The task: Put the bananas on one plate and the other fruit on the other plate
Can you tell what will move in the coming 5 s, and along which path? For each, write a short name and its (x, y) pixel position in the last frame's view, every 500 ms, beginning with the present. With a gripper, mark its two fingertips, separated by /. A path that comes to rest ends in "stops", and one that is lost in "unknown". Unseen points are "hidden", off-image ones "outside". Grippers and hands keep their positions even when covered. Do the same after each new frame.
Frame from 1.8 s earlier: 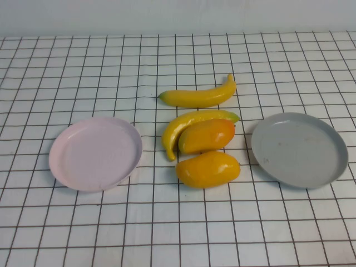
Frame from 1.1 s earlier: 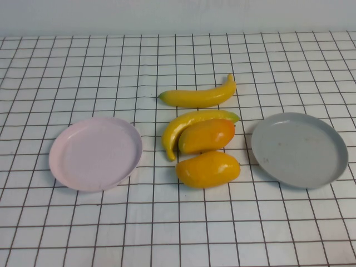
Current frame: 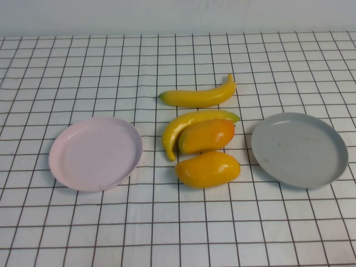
yellow-orange mango: (208, 170) (208, 170) (208, 170) (208, 170) (208, 170) (208, 170) (208, 170) (205, 152) (180, 134) (90, 130) (80, 134)
robot's left gripper: outside outside outside (36, 190)/(36, 190) (129, 157)/(129, 157) (172, 136)/(187, 165) (206, 151)/(210, 188) (207, 161)/(210, 190) (176, 110)/(195, 135) (76, 126)/(103, 136) (64, 136)/(91, 146)

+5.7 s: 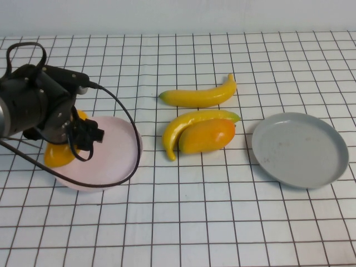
yellow-orange mango: (66, 139) (81, 139) (88, 140) (88, 140) (88, 140) (88, 140) (86, 139) (77, 136) (76, 137) (80, 137) (80, 137)
red-tinged mango with green tip: (206, 136) (206, 136) (206, 136) (207, 137) (212, 138) (196, 131) (133, 138) (113, 155) (116, 161) stops
robot's left gripper: (53, 135)/(82, 142) (63, 130)/(96, 141) (119, 114)/(140, 142) (193, 116)/(203, 148) (204, 131)/(213, 157) (190, 118)/(208, 138) (115, 141)/(135, 160) (93, 149)/(120, 167) (109, 84)/(139, 100) (83, 131)/(83, 131) (55, 164)/(55, 164)

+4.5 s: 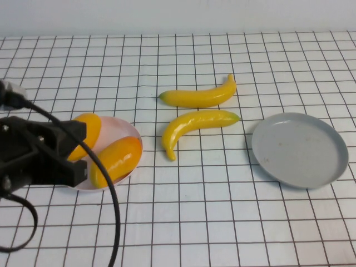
robot's left gripper: (83, 131)/(83, 131) (55, 164)/(55, 164) outside outside outside stops
robot's right gripper: outside outside outside outside outside outside outside outside outside outside (344, 125)/(344, 125)

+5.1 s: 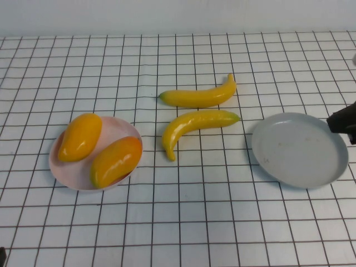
curved yellow banana: (194, 125) (194, 125) (195, 126) (201, 122) (216, 112) (232, 101) (265, 108) (309, 126) (314, 134) stops
robot's right gripper: (333, 125)/(333, 125) (271, 134)/(287, 110) (230, 141)/(239, 117) (212, 133)/(220, 110) (215, 124)/(222, 113) (221, 114)/(232, 103) (332, 146)/(351, 136) (343, 158)/outside (315, 128)/(339, 120) (251, 105)/(267, 92) (204, 119)/(214, 100)

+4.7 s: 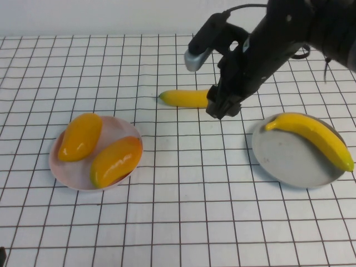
straighter yellow banana: (201, 96) (201, 96) (201, 95) (201, 94) (201, 94) (201, 94) (202, 86) (204, 76) (235, 87) (294, 126) (307, 152)
robot's right gripper: (214, 112)/(227, 93) (194, 113)/(205, 96) (196, 109)/(207, 94) (198, 118)/(199, 117) (180, 75)/(193, 59) (182, 104)/(195, 86) (195, 119)/(203, 108) (190, 117)/(198, 109) (203, 43)/(216, 34) (272, 127)/(287, 118) (287, 157)/(301, 150)

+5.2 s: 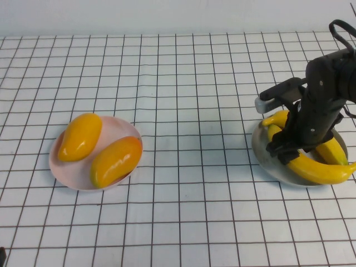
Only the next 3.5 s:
robot's right gripper: (283, 161)/(302, 151) (295, 124)/(298, 123) outside outside outside outside outside outside

